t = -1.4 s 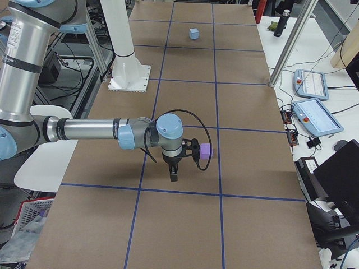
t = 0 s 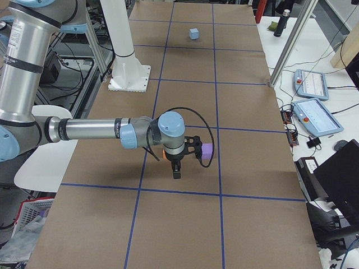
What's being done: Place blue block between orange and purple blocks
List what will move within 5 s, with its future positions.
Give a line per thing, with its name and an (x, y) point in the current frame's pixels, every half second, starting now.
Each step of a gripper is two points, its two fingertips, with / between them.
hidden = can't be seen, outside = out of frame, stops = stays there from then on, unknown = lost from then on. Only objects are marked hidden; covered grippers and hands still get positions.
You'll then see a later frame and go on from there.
light blue block: (194, 34) (194, 34) (194, 34) (194, 34) (194, 34) (194, 34) (199, 40) (204, 48) (202, 64) (199, 73) (198, 76)
robot's left gripper: outside (194, 2)/(195, 5) (193, 18)/(195, 23) (193, 28)/(194, 33) (192, 30)/(193, 36) (191, 33)/(192, 38) (195, 37)/(195, 41) (202, 47)/(202, 51) (199, 67)/(198, 71) (195, 77)/(193, 81) (195, 74)/(193, 82)

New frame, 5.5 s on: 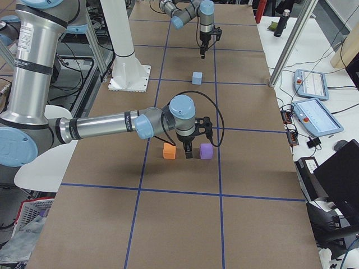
light blue block: (197, 78) (197, 78) (197, 78) (197, 78) (197, 79) (197, 79) (197, 79) (198, 79) (200, 86) (202, 95) (201, 107)
robot's left gripper: (205, 51)/(202, 58) (216, 23)/(212, 30) (211, 2)/(207, 7) outside outside stops
robot's right gripper: (187, 137)/(189, 154) (196, 110)/(196, 125) (196, 87)/(195, 100) (191, 74)/(190, 83) (194, 70)/(193, 79) (196, 72)/(195, 80) (195, 75)/(194, 83) (195, 78)/(194, 83) (199, 77)/(199, 82) (203, 83)/(203, 89) (196, 107)/(196, 114)

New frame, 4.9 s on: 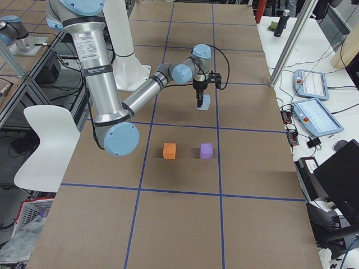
light blue block: (203, 102) (195, 123) (192, 137) (191, 150) (189, 151) (187, 153) hidden hidden hidden hidden hidden
robot's right gripper: (199, 100)/(199, 107) (188, 125)/(188, 133) (189, 141)/(189, 150) (187, 146)/(187, 155) (184, 148)/(183, 157) (184, 139)/(184, 153) (187, 143)/(188, 159) (185, 157)/(188, 175) (178, 164)/(181, 183) stops

